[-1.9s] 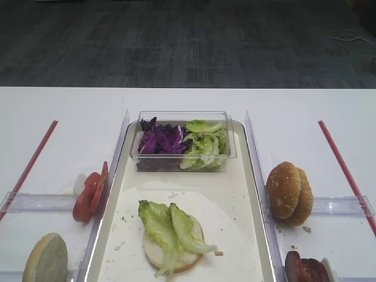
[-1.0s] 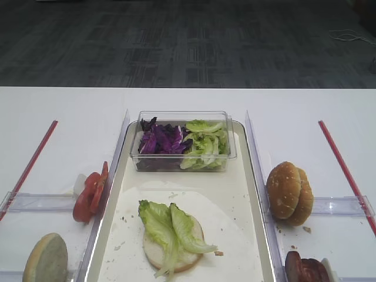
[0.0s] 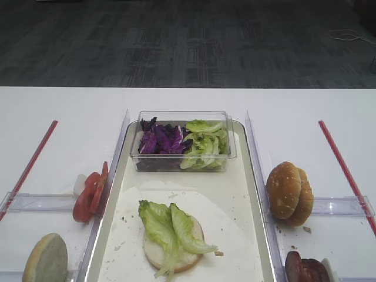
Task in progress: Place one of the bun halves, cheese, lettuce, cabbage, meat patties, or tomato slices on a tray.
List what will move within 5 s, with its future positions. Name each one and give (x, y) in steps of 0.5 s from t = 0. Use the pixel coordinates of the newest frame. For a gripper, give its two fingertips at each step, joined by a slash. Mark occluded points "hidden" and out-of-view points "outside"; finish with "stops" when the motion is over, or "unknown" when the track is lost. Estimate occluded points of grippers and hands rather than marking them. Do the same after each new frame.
robot's right gripper: outside outside outside (334, 230)/(370, 235) (276, 259)/(313, 262) (272, 265)/(307, 268) (266, 265)/(300, 269) (263, 267)/(296, 271) (266, 272)/(295, 275) (273, 272)/(298, 273) (277, 272)/(300, 273)

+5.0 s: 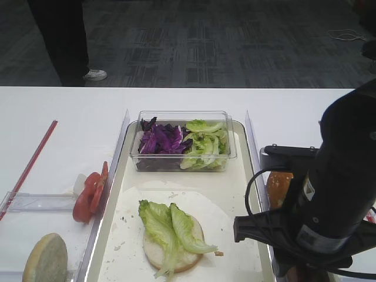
round pink meat slice: (294, 273) (294, 273) (294, 273) (294, 272) (287, 268) (264, 254) (229, 238) (185, 231) (166, 220) (165, 220) (166, 232)
robot's right gripper: (277, 272)/(300, 273) (283, 274)/(299, 274) (289, 275)/(296, 275) (289, 274)/(296, 274) (290, 271)/(297, 271) (285, 257)/(292, 257) (224, 229)/(230, 230) (180, 234)/(185, 236) (175, 211)/(180, 213) (167, 214)/(171, 216) (167, 227)/(171, 229)

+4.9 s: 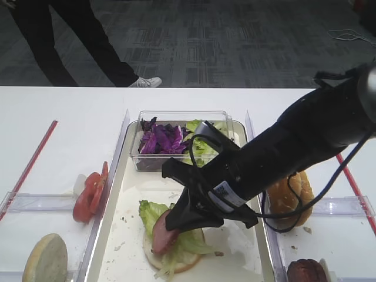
robot's right gripper: (168, 225)/(172, 227) (168, 227)/(172, 229) (163, 224)/(178, 232) (159, 209)/(179, 219) (177, 193)/(199, 198) (207, 149)/(231, 149) (215, 132)/(238, 132) (262, 115)/(285, 117) (317, 107)/(340, 108) (330, 96)/(355, 98) outside

